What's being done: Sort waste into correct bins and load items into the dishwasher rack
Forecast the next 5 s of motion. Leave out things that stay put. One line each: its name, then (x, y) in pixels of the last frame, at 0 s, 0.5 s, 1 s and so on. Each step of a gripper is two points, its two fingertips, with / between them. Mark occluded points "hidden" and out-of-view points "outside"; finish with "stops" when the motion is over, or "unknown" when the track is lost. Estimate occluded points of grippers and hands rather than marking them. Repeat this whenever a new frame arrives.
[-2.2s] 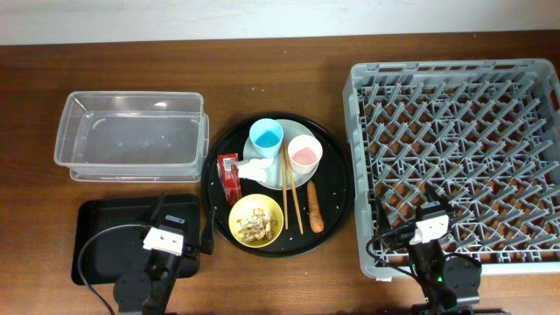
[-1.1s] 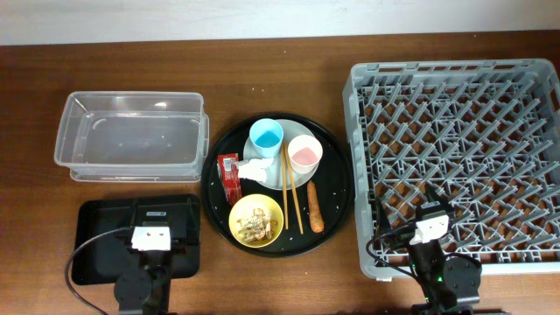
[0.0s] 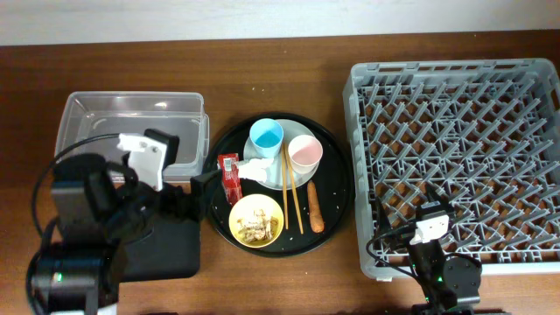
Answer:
yellow bowl: (256, 220) (256, 220) (256, 220) (256, 219) (253, 214) (253, 214) (248, 210) (220, 195) (184, 203) (158, 221) (163, 207)
rice and food scraps: (255, 225) (255, 225) (255, 225) (255, 225) hidden hidden hidden (206, 194) (183, 212) (153, 238) (152, 244)
crumpled white napkin: (255, 170) hidden (255, 170) (257, 170) (268, 169) stops
blue cup: (266, 137) (266, 137) (266, 137) (269, 138) (279, 138) stops
pink cup: (304, 153) (304, 153) (304, 153) (308, 154) (323, 156) stops
wooden chopstick: (284, 186) (284, 186) (284, 186) (286, 184) (291, 176) stops
grey plate: (281, 155) (281, 155) (281, 155) (284, 155) (296, 157) stops
robot's left gripper: (175, 153)/(219, 171) (256, 183)/(267, 187) (272, 218)/(285, 223) (281, 223)/(289, 226) (278, 221)/(286, 224) (273, 224)/(283, 228) (277, 225)/(277, 225) (265, 197)/(265, 197) (188, 186)/(188, 186) (165, 210)/(165, 210) (154, 201)/(154, 201)

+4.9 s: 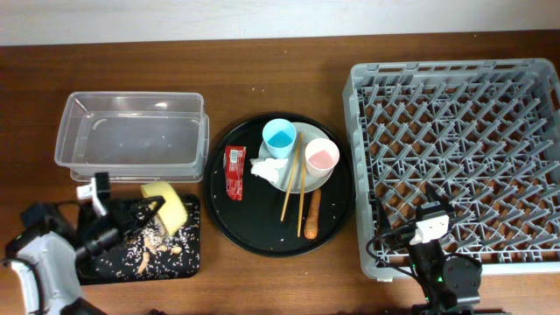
yellow bowl: (165, 207) (157, 207) (158, 207) (157, 206) (178, 181) (228, 197) (244, 209) (253, 211) stops
crumpled white napkin: (268, 169) (268, 169) (268, 169) (268, 169) (268, 169) (268, 169) (268, 169) hidden hidden (214, 147) (173, 142)
robot's left gripper: (164, 200)/(164, 200) (151, 202)/(151, 202) (152, 201)/(152, 201) (153, 201)/(153, 201) (185, 177)/(185, 177) (255, 193)/(255, 193) (268, 210)/(268, 210) (254, 162)/(275, 165) (259, 159)/(267, 160) (213, 118)/(213, 118) (154, 136)/(177, 127)

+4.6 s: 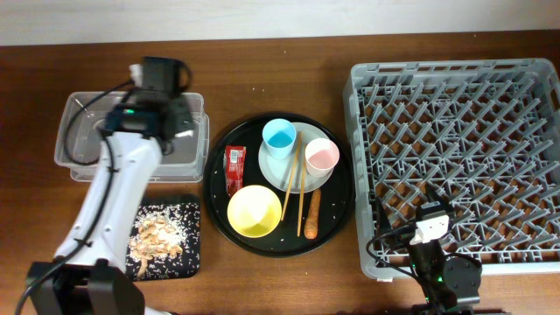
crumpled white napkin: (178, 133) (171, 145) (165, 158) stops
red wrapper: (235, 172) (235, 172) (235, 172) (230, 158) (219, 142) (197, 140) (175, 137) (168, 136) stops
robot's left gripper: (171, 117)/(171, 117) (179, 144)/(194, 139) (227, 168)/(240, 167) (227, 178)/(237, 177) (188, 135)/(188, 135) (164, 143)/(192, 127) (302, 211)/(331, 223) (307, 219)/(333, 232) (311, 220)/(326, 227) (310, 207)/(319, 211) (186, 234)/(195, 233)

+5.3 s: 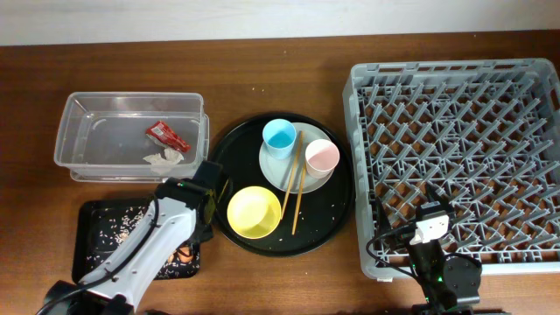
blue cup: (279, 138) (279, 138) (279, 138) (280, 138) (280, 138) (283, 135) (299, 108) (336, 130) (338, 133) (334, 128) (336, 124)
robot's left gripper: (164, 241)/(186, 236) (221, 185)/(242, 182) (226, 190)/(247, 187) (232, 179)/(252, 176) (261, 116)/(273, 113) (269, 140)/(270, 140) (273, 91)/(273, 91) (328, 128)/(328, 128) (329, 130)/(329, 130) (327, 130)/(327, 130) (328, 135)/(328, 135)
robot's right gripper: (378, 197)/(422, 186) (378, 197)/(422, 186) (343, 233)/(364, 210) (408, 189)/(461, 191) (388, 184)/(437, 188) (388, 185)/(437, 189) (363, 181)/(402, 172) (339, 167)/(357, 139) (341, 162)/(354, 142) (341, 151)/(350, 134) (340, 144)/(349, 127)

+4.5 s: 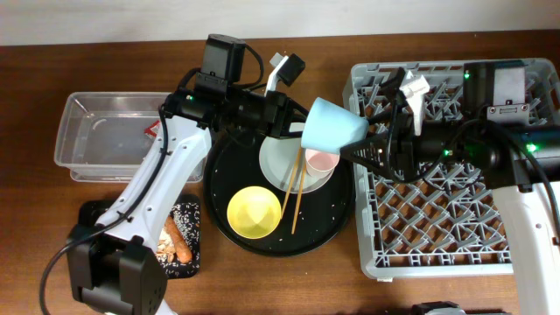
blue cup: (333, 128) (336, 123) (355, 127) (387, 143) (383, 157) stops
pink cup: (321, 157) (321, 157) (321, 157) (321, 157) (321, 157) (322, 155) (313, 133) (306, 114) (309, 118) (313, 123) (348, 130)
robot's left gripper: (327, 130)/(327, 130) (331, 137)/(332, 137) (275, 114)/(285, 108) (240, 138)/(259, 131) (261, 143)/(283, 141) (309, 160)/(312, 160) (289, 116)/(289, 116) (308, 121)/(308, 121) (310, 122)/(310, 122) (309, 131)/(312, 131) (299, 133)/(311, 134)
robot's right gripper: (341, 150)/(350, 134) (341, 142)/(350, 124) (362, 128)/(380, 117) (384, 140)/(404, 139) (381, 136)/(427, 133) (387, 133)/(435, 130) (362, 139)/(401, 134) (330, 138)/(339, 122) (320, 142)/(325, 127) (320, 138)/(325, 125) (342, 134)/(350, 125)

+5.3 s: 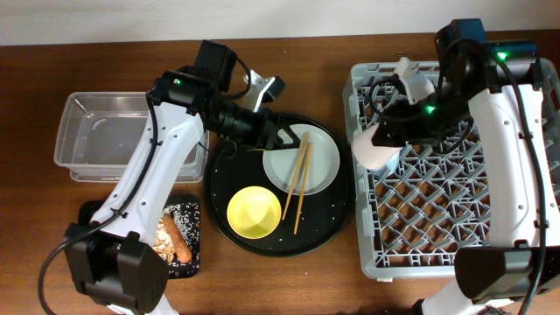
pink cup: (375, 147) (398, 206) (403, 214) (396, 222) (390, 224) stops
wooden chopstick: (303, 188) (303, 188) (303, 188) (303, 188) (303, 188) (303, 188) (303, 188) (303, 188) (329, 180) (393, 158) (458, 136)
robot's left gripper: (284, 143)/(299, 143) (276, 149)/(293, 149) (277, 149)/(294, 149) (276, 149)/(292, 149) (201, 130)/(239, 125) (122, 140)/(167, 122) stops
robot's right gripper: (376, 143)/(397, 142) (392, 196)/(415, 197) (399, 201)/(422, 203) (390, 206)/(427, 208) (341, 171)/(377, 171) (299, 160)/(318, 160) (304, 171)/(312, 172) (304, 174)/(310, 175) (303, 179)/(309, 180) (332, 152)/(333, 152) (448, 121)/(449, 121)

